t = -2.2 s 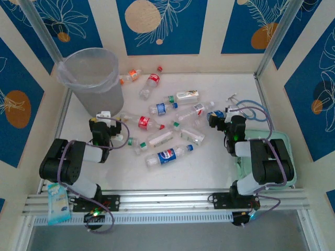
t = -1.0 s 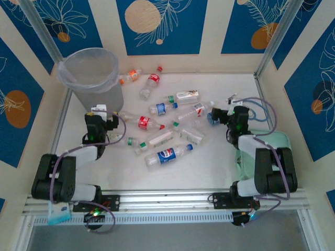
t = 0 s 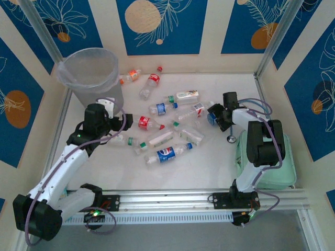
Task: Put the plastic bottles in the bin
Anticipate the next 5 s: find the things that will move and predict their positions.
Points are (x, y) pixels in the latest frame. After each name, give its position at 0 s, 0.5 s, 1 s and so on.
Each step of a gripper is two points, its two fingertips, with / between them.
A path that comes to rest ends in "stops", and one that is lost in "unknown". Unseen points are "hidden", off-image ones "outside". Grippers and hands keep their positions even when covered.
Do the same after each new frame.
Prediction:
water bottle with blue label and white cap: (209, 120) (213, 112) (191, 107) (181, 105) (178, 104) (179, 101) (177, 93) (120, 50) (94, 52) (96, 73) (90, 87)
robot's left gripper: (110, 114)/(129, 115) (117, 106)/(135, 107) (151, 106)/(165, 110) (170, 110)/(179, 111) (170, 112)/(179, 112) (175, 111)/(179, 111) (171, 98)/(176, 98) (111, 58)/(117, 58) (92, 65)/(99, 64) (94, 82)/(99, 82) (91, 100)/(96, 101)
robot's right gripper: (211, 113)/(220, 125) (217, 106)/(225, 115) (190, 100)/(199, 104) (173, 105)/(181, 107) (175, 98)/(184, 101) (178, 98)/(186, 101) (193, 92)/(204, 98) (203, 102)/(215, 108) (202, 108)/(214, 114) (205, 110)/(217, 116) (203, 109)/(214, 116)

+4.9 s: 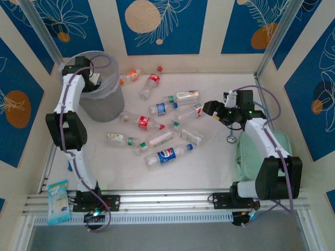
water bottle with blue label and white cap: (91, 86) (88, 94) hidden hidden hidden hidden hidden hidden hidden hidden hidden
cola bottle with red cap: (151, 84) (151, 84) (151, 84) (151, 84) (151, 84) (151, 84) (151, 84) (151, 83) (152, 76) (148, 59) (125, 49)
gray bin with plastic liner: (93, 86) (88, 93) (87, 95) stops
robot's left gripper: (94, 99)/(98, 99) (83, 106)/(87, 106) (76, 103)/(94, 103) (57, 79)/(81, 79) (100, 57)/(125, 65) (143, 71)/(160, 79) (149, 81)/(165, 87) (143, 89)/(156, 92) (146, 89)/(153, 90) (147, 62)/(154, 64) (116, 60)/(124, 63)
robot's right gripper: (204, 109)/(215, 116) (202, 106)/(213, 114) (202, 109)/(214, 119) (203, 101)/(216, 111) (207, 98)/(219, 109) (211, 105)/(223, 115) (213, 110)/(224, 121) (214, 113)/(226, 123) (214, 114)/(226, 124) (214, 114)/(226, 124) (208, 109)/(219, 119)

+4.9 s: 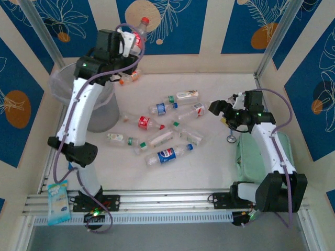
cola bottle with red cap: (136, 45) (84, 63) (83, 84) (82, 83) (82, 83) (79, 79) (76, 72) (72, 64) (81, 80) (90, 95) (92, 96)
robot's left gripper: (125, 57)/(133, 60) (76, 73)/(85, 74) (74, 91)/(82, 92) (69, 91)/(88, 93) (66, 86)/(84, 87) (66, 77)/(87, 78) (76, 77)/(86, 77) (67, 64)/(77, 64) (74, 68)/(85, 68) (72, 67)/(87, 68) (93, 52)/(110, 57)
robot's right gripper: (210, 110)/(221, 120) (201, 106)/(212, 114) (199, 106)/(211, 115) (198, 106)/(210, 115) (194, 105)/(206, 114) (193, 106)/(206, 114) (195, 107)/(208, 115) stops

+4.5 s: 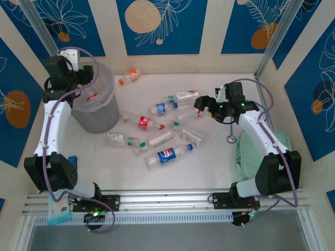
small bottle with orange label: (131, 76) (131, 76) (131, 76) (131, 76) (131, 76) hidden (131, 75) (132, 74) (137, 76) (154, 53) (106, 37)
robot's left gripper: (72, 67)/(88, 68) (93, 53)/(109, 57) (148, 62)/(164, 74) (142, 71)/(157, 80) (134, 73)/(148, 77) (124, 73)/(139, 75) (122, 77)/(136, 76) (127, 81)/(136, 80) (130, 83)/(138, 82) (147, 60)/(155, 62) (100, 44)/(111, 45)
robot's right gripper: (196, 106)/(209, 114) (196, 106)/(209, 114) (197, 106)/(210, 114) (199, 112)/(211, 120) (200, 114)/(212, 122) (199, 116)/(212, 125) (198, 118)/(211, 127) (197, 120)/(210, 128) (196, 120)/(210, 128) (198, 114)/(212, 122) (196, 110)/(210, 118)

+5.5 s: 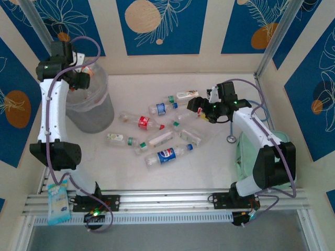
cola bottle with red cap: (90, 97) (90, 97) hidden (110, 96) (110, 96) (110, 96) hidden (110, 96) stops
small bottle with orange label: (85, 75) (83, 88) (97, 93) (108, 85) hidden hidden hidden hidden hidden hidden hidden
clear bottle with green cap: (189, 134) (189, 134) (189, 134) (189, 134) (189, 134) (189, 134) (189, 134) (189, 133) (187, 128) (180, 111) (165, 105)
gray bin with plastic liner: (80, 96) (80, 96) (88, 94) (99, 95) stops
cola bottle with red cap: (141, 122) (141, 122) (141, 122) (151, 123) stops
robot's left gripper: (73, 80)/(84, 82) (72, 95)/(82, 97) (90, 101)/(99, 103) (105, 91)/(113, 91) (97, 87)/(115, 89) (91, 79)/(111, 83) (116, 97)/(133, 102) (130, 112)/(146, 115) (133, 110)/(148, 112) (139, 94)/(155, 91) (149, 90)/(163, 84)
robot's right gripper: (188, 108)/(201, 116) (187, 108)/(199, 116) (187, 109)/(200, 116) (191, 105)/(204, 113) (197, 106)/(210, 115) (197, 114)/(212, 124) (198, 123)/(213, 130) (188, 140)/(206, 139) (191, 140)/(203, 138) (189, 114)/(198, 117) (167, 126)/(176, 127)

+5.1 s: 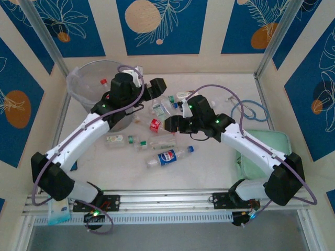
clear bottle with green cap: (162, 106) (167, 97) (174, 87) (141, 56) (96, 61) (106, 85) (109, 91) (111, 93) stops
robot's left gripper: (151, 89)/(164, 83) (158, 83)/(162, 80) (164, 71)/(169, 69) (130, 38)/(135, 36) (82, 41)/(88, 38) (102, 74)/(108, 72) (109, 87)/(114, 86) (108, 89)/(120, 88) (102, 81)/(120, 79) (96, 76)/(116, 77) (95, 86)/(115, 88)
robot's right gripper: (166, 126)/(175, 126) (170, 116)/(179, 118) (175, 109)/(189, 112) (198, 97)/(214, 102) (202, 99)/(216, 108) (202, 99)/(216, 108) (202, 99)/(216, 108) (204, 102)/(218, 113) (211, 105)/(221, 120) (208, 105)/(216, 121) (202, 97)/(209, 112)

